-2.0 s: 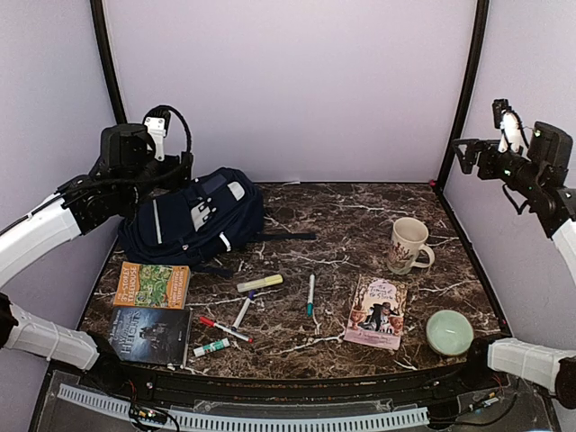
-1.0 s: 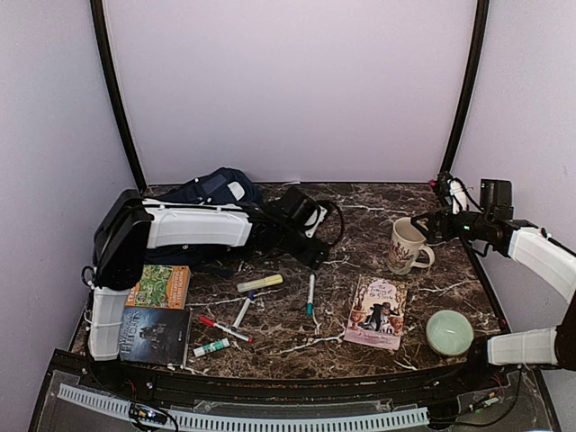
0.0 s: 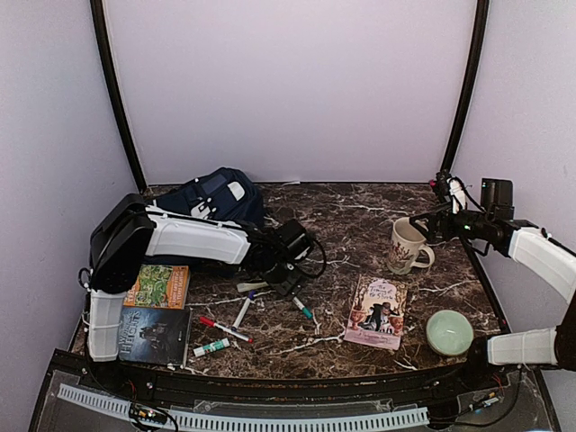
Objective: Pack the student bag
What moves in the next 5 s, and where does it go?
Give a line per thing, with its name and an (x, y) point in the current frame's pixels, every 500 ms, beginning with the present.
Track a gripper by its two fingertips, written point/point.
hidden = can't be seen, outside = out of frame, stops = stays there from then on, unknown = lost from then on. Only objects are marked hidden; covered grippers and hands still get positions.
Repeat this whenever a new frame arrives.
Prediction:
navy backpack: (194, 219) (194, 219) (194, 219) (194, 219) (194, 219) (194, 219) (194, 219) (194, 219) (194, 219) (195, 218) (209, 214)
yellow highlighter: (259, 284) (258, 286) (256, 287) (255, 287) (253, 286) (243, 281) (211, 267) stops
teal-capped marker: (297, 301) (292, 304) (289, 306) (288, 306) (282, 301) (254, 288) (214, 284) stops
purple-capped marker: (243, 310) (236, 311) (232, 311) (232, 311) (232, 311) (230, 307) (202, 301) stops
green and white glue stick: (212, 347) (212, 349) (213, 352) (215, 357) stops
left gripper: (291, 294)/(297, 288) (261, 304)/(267, 297) (263, 303)/(269, 296) (301, 309)/(308, 303) (283, 306)/(291, 302) (254, 292)/(261, 287) (210, 283)/(218, 280) (205, 233)/(212, 226) (136, 220)/(142, 209) (130, 244)/(135, 234) (148, 237)/(151, 231)
right gripper: (409, 219)/(427, 241) (409, 219)/(427, 241) (409, 219)/(427, 241) (409, 219)/(427, 241) (409, 220)/(427, 242) (409, 220)/(427, 242) (409, 220)/(427, 242) (404, 199)/(426, 217) (339, 208)/(363, 219) (280, 228)/(301, 236) (272, 229)/(285, 236)

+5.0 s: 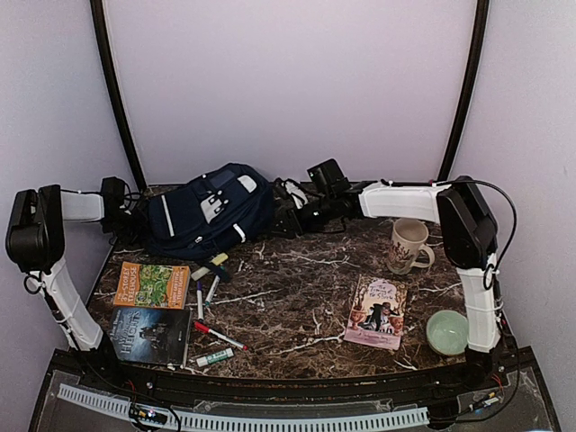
navy backpack: (207, 213) (243, 218) (280, 223) (311, 228) (299, 244) (298, 246) (293, 245) (276, 237) stops
yellow highlighter: (209, 266) (210, 266) (211, 266) (211, 266) (211, 266) (209, 267) (206, 270) (203, 278) stops
left gripper: (146, 237)/(148, 230) (201, 248)/(204, 241) (257, 258)/(259, 252) (304, 269)/(307, 262) (283, 272)/(287, 262) (229, 242)/(233, 233) (227, 255)/(230, 248) (213, 253)/(217, 247) (236, 248)/(242, 237) (295, 265)/(301, 253) (344, 314)/(348, 303)
right gripper: (271, 229)/(284, 237) (294, 223)/(305, 230) (316, 216)/(326, 222) (337, 210)/(345, 216) (340, 209)/(351, 216) (347, 246)/(355, 252) (345, 256)/(351, 260) (329, 236)/(337, 242) (354, 248)/(371, 257) (398, 286)/(422, 296) (401, 300)/(423, 306)

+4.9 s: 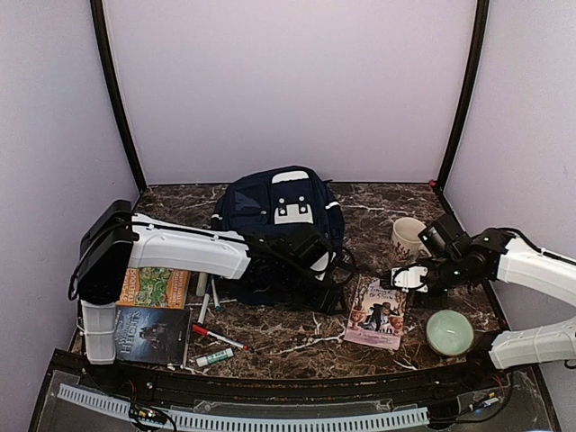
pink paperback book: (376, 311) (375, 310) (364, 300) (356, 299) (351, 299) (351, 299) (351, 299) (354, 294) (355, 292) (360, 286) (360, 287)
left gripper: (343, 314)/(347, 303) (354, 311)/(357, 302) (353, 300)/(349, 302) (346, 295)/(341, 301) (338, 288)/(333, 296) (335, 292)/(330, 299) (338, 294)/(332, 302) (340, 292)/(335, 300) (342, 289)/(338, 297) stops
right gripper: (402, 299)/(425, 305) (388, 308)/(406, 314) (378, 296)/(394, 303) (371, 291)/(388, 300) (367, 287)/(383, 296) (380, 292)/(398, 300) (368, 300)/(385, 304) (369, 292)/(380, 295) (370, 288)/(379, 292) (373, 282)/(382, 286) (374, 283)/(385, 287)

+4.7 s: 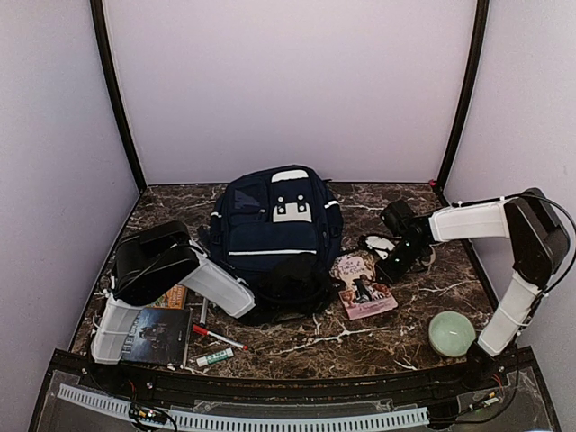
pink paperback book: (362, 283) (359, 288) (355, 293) (352, 297) (343, 291) (332, 278) (335, 285) (342, 289) (340, 286) (329, 250) (326, 206)
left gripper: (346, 284)/(341, 293) (344, 289)/(340, 297) (343, 295)/(339, 301) (340, 296)/(337, 301) (331, 288)/(328, 292) (318, 278)/(315, 283) (320, 287)/(317, 291) (327, 292)/(324, 297) (334, 280)/(330, 284) (324, 244)/(321, 247) (314, 196)/(311, 198)
right gripper: (375, 279)/(384, 283) (374, 285)/(385, 289) (372, 291)/(385, 294) (371, 277)/(390, 282) (364, 253)/(389, 260) (355, 247)/(373, 253) (357, 258)/(366, 260) (363, 268)/(371, 268) (359, 265)/(367, 265) (362, 239)/(371, 240) (350, 209)/(357, 205)

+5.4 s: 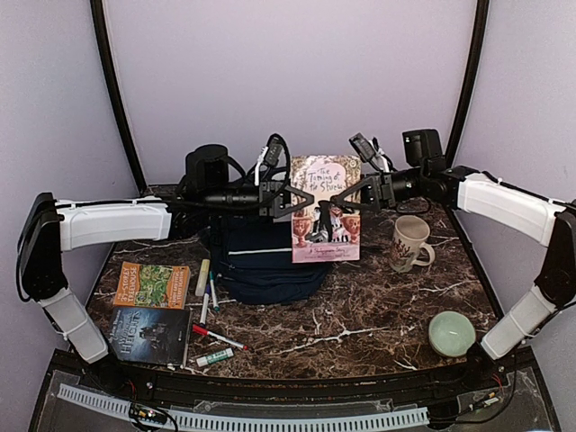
pink paperback book: (326, 209) (323, 211) (355, 220) (359, 227) (361, 230) (363, 231) (356, 243) (333, 268) (312, 272) (301, 271) (299, 275)
left gripper: (314, 199)/(311, 201) (310, 202)/(307, 206) (269, 238)/(273, 232) (269, 270)/(274, 265) (275, 279)/(280, 276) (282, 260)/(286, 256) (284, 235)/(287, 231) (282, 223)/(285, 218) (279, 221)/(281, 217) (274, 220)/(277, 215) (271, 214)/(273, 210)
right gripper: (330, 199)/(337, 201) (333, 196)/(337, 198) (364, 209)/(368, 210) (368, 216)/(373, 218) (370, 218)/(374, 220) (371, 220)/(375, 222) (364, 229)/(369, 231) (340, 252)/(345, 254) (317, 257)/(322, 259) (307, 259)/(312, 261) (306, 265)/(310, 267)

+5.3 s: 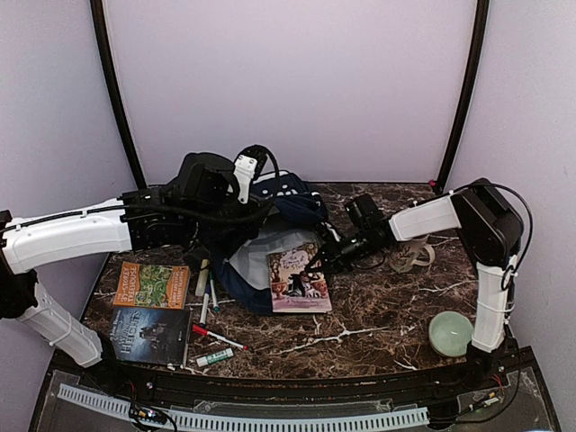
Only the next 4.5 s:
navy backpack: (268, 239) (268, 241) (279, 241) (280, 245) (279, 247) (278, 248) (278, 249) (278, 249) (277, 249) (273, 248)
pink paperback book: (298, 278) (278, 272) (276, 256) (274, 256) stops
left gripper: (268, 211)/(271, 206) (271, 216)/(273, 211) (274, 222)/(277, 217) (268, 227)/(271, 223) (266, 229)/(269, 225) (267, 230)/(269, 226) (267, 231)/(270, 227) (267, 231)/(270, 227) (264, 215)/(267, 211) (256, 208)/(259, 203)
right gripper: (305, 269)/(310, 271) (284, 262)/(289, 263) (285, 243)/(290, 247) (291, 254)/(302, 261) (291, 268)/(304, 280) (288, 277)/(297, 295) (285, 287)/(289, 310) (271, 292)/(277, 306) (271, 305)/(281, 315) (268, 305)/(279, 315)

